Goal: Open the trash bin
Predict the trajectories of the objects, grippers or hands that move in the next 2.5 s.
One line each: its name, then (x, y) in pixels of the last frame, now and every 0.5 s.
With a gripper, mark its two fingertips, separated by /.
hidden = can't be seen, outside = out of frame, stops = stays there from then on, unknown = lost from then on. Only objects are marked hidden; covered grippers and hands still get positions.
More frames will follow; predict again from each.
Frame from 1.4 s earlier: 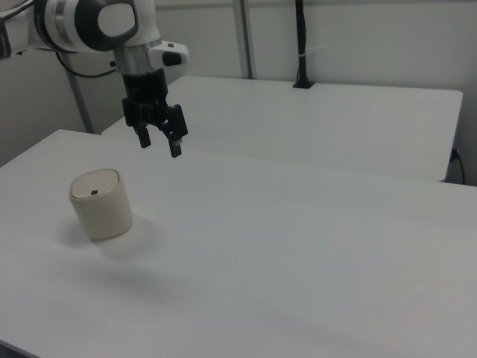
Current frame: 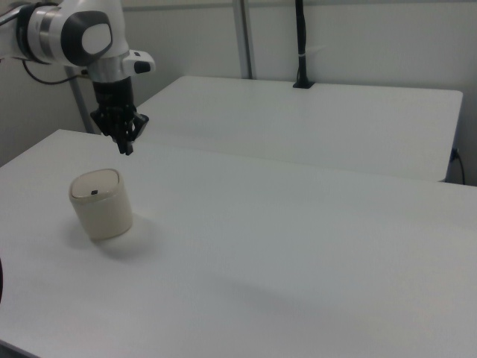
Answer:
cream trash bin lid: (95, 183) (95, 183) (92, 174) (89, 165) (87, 157) (88, 158)
gripper: (131, 154)/(125, 152) (101, 166)/(101, 166) (95, 187)/(94, 187) (94, 188)/(93, 188) (119, 167)/(117, 167) (173, 159)/(146, 157)

